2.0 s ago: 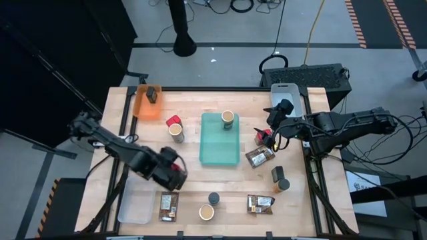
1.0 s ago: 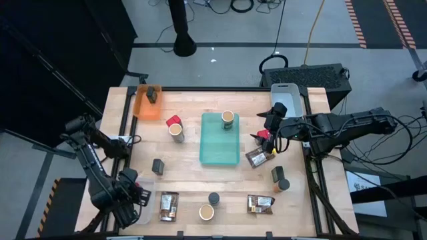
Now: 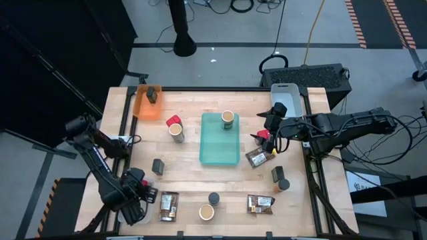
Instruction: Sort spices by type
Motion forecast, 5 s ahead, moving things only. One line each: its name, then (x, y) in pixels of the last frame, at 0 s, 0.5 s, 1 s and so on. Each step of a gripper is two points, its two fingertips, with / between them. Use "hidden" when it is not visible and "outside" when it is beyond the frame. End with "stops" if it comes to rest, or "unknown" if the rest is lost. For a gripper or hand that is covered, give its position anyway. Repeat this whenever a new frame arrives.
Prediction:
robot's left gripper: (138, 187)/(147, 190) (137, 187)/(148, 190) (132, 185)/(145, 188) (149, 167)/(161, 171) (151, 159)/(163, 165) (152, 161)/(163, 166) (153, 163)/(162, 167) (156, 156)/(161, 159) (154, 120)/(159, 122) (140, 98)/(145, 100) (143, 97)/(149, 98)

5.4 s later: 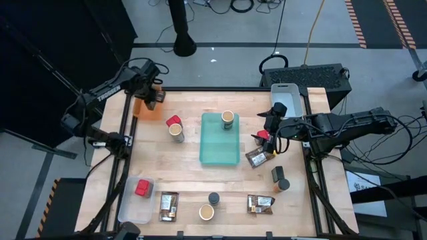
robot's left gripper: (147, 98)/(153, 99) (150, 98)/(154, 99) (149, 97)/(156, 98) (145, 93)/(152, 95) (146, 83)/(146, 83) (148, 88)/(148, 88) (150, 89)/(150, 89) (149, 88)/(149, 88) (146, 90)/(146, 90) (149, 93)/(149, 93) (150, 96)/(150, 96)

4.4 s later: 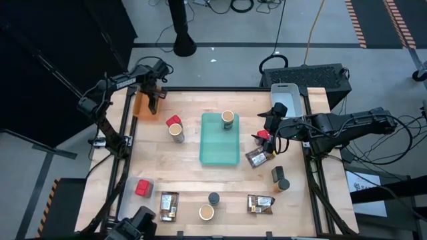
robot's left gripper: (148, 93)/(148, 93) (151, 96)/(151, 96) (150, 88)/(150, 88) (178, 100)/(178, 100) (194, 138)/(194, 138) (193, 149)/(193, 149) (193, 142)/(193, 142) (192, 139)/(192, 139) stops
robot's right gripper: (252, 135)/(257, 116) (252, 135)/(257, 116) (252, 135)/(258, 116) (248, 137)/(255, 120) (248, 137)/(255, 121) (245, 136)/(254, 123) (252, 147)/(264, 138) (264, 152)/(278, 144) (264, 156)/(276, 147) (262, 154)/(269, 149) (264, 152)/(265, 151)

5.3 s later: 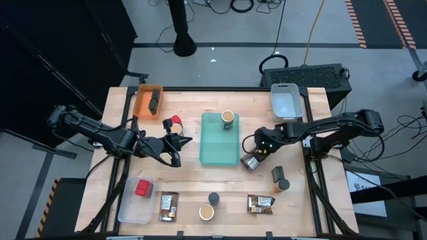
brown spice packet: (254, 158) hidden (282, 97) hidden hidden hidden hidden hidden hidden (284, 102) (284, 102)
robot's left gripper: (192, 138)/(192, 138) (192, 138)/(192, 138) (193, 138)/(193, 138) (192, 139)/(192, 139) (187, 146)/(187, 146) (186, 154)/(186, 154) (193, 156)/(193, 156) (198, 159)/(198, 159) (193, 157)/(193, 157) (187, 142)/(187, 142) (186, 139)/(186, 140)
robot's right gripper: (260, 152)/(260, 152) (273, 121)/(273, 120) (297, 93)/(297, 93) (293, 89)/(295, 89) (290, 90)/(295, 87) (277, 95)/(282, 92) (267, 99)/(272, 96) (266, 99)/(272, 96) (265, 101)/(270, 98) (256, 128)/(260, 123) (269, 151)/(274, 147)

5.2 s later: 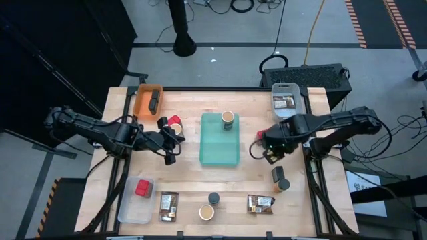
orange spice bottle with black cap: (281, 186) (281, 186) (279, 186) (246, 191) (232, 193) stops
robot's right gripper: (279, 156)/(284, 152) (285, 179)/(296, 173) (276, 187)/(289, 182) (277, 188)/(290, 184) (257, 187)/(263, 175) (239, 189)/(238, 176) (239, 197)/(239, 184) (238, 192)/(237, 182) (243, 186)/(243, 186) (239, 186)/(238, 183) (239, 194)/(231, 181)

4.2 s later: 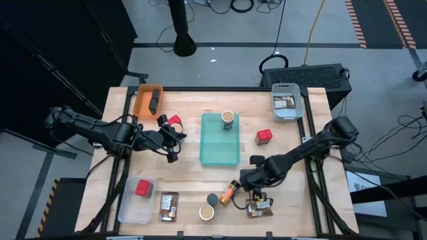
orange spice bottle with black cap: (230, 192) (230, 193) (230, 193) (230, 192) (227, 175) (223, 147) (218, 119) (217, 120) (215, 121) (213, 123) (208, 131)
robot's left gripper: (187, 135)/(187, 136) (188, 135)/(188, 135) (188, 135)/(188, 135) (188, 135)/(188, 135) (189, 134)/(189, 135) (200, 137)/(200, 139) (202, 119)/(207, 132) (205, 111)/(211, 125) (209, 116)/(213, 129) (210, 118)/(212, 127) (211, 120)/(214, 130)
robot's right gripper: (251, 183)/(251, 182) (234, 191)/(230, 183) (237, 193)/(230, 181) (237, 190)/(233, 183) (253, 179)/(250, 171) (240, 129)/(237, 122) (230, 116)/(228, 108) (229, 115)/(227, 108) (225, 120)/(224, 112) (225, 121)/(224, 112) (239, 118)/(244, 103)

